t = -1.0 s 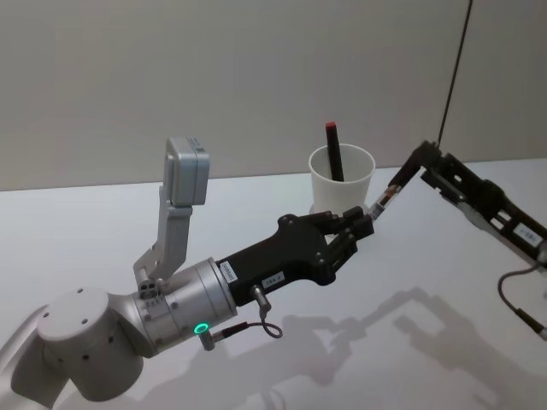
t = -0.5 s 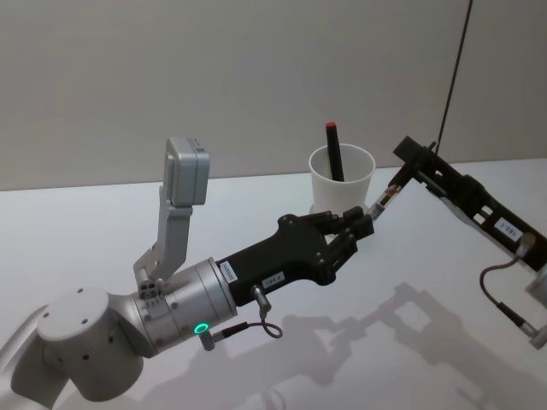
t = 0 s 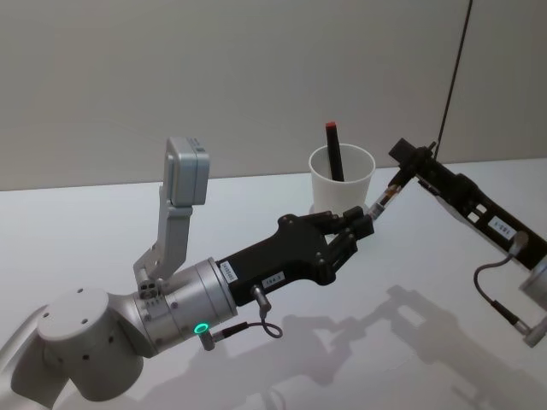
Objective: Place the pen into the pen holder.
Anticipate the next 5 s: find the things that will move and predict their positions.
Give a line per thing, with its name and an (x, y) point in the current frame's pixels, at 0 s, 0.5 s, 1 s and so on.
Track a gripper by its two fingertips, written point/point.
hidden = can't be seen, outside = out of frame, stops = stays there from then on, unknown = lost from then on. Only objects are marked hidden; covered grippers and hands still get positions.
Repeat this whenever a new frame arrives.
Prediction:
black pen: (387, 196) (385, 194) (385, 193) (385, 193) (391, 193) (417, 190) (437, 181) (419, 154) (400, 126) (381, 106) (355, 120)
robot's left gripper: (364, 219)/(370, 224) (364, 219)/(370, 224) (364, 217)/(373, 225) (358, 207)/(386, 233) (351, 203)/(391, 240) stops
robot's right gripper: (398, 145)/(407, 157) (404, 152)/(406, 155) (403, 152)/(405, 155) (403, 152)/(405, 155) (407, 150)/(410, 153) (437, 147)/(439, 150) (462, 139)/(466, 140) (453, 107)/(459, 107) (414, 77)/(421, 75) (382, 70)/(388, 67) (353, 86)/(359, 83)

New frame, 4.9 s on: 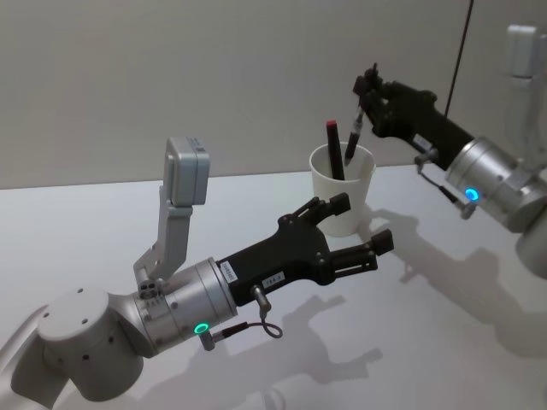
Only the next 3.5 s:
black pen: (361, 115) (345, 150) (347, 180) (350, 188) stops
robot's left gripper: (351, 203)/(391, 240) (351, 203)/(391, 240) (351, 203)/(391, 240) (351, 203)/(391, 240) (349, 202)/(390, 239) (321, 192)/(367, 225) (288, 177)/(337, 208) (251, 158)/(304, 187)
robot's right gripper: (358, 82)/(365, 79) (332, 96)/(341, 93) (313, 104)/(339, 92) (315, 102)/(358, 84) (335, 97)/(380, 81) (352, 121)/(398, 104) (377, 151)/(428, 133) (403, 175)/(458, 157)

